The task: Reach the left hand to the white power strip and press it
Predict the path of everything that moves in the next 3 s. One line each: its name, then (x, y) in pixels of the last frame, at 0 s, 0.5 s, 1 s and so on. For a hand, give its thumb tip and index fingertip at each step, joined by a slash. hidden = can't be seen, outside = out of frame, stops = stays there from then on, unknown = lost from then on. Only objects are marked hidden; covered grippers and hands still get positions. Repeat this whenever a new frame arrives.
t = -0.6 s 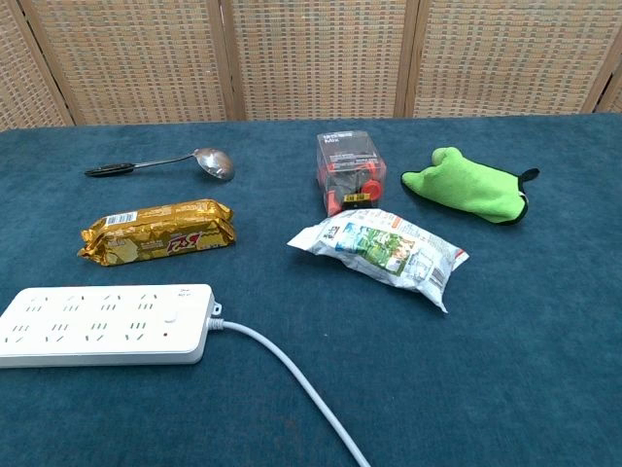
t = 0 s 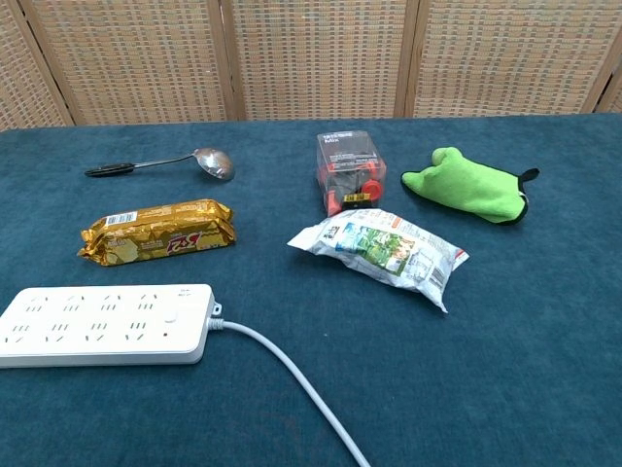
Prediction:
left robot hand: outside (0, 261)/(86, 240) (96, 303)/(162, 296) (117, 318)/(176, 312) (114, 322)/(174, 317) (105, 305)/(168, 300) (96, 277)/(161, 272)

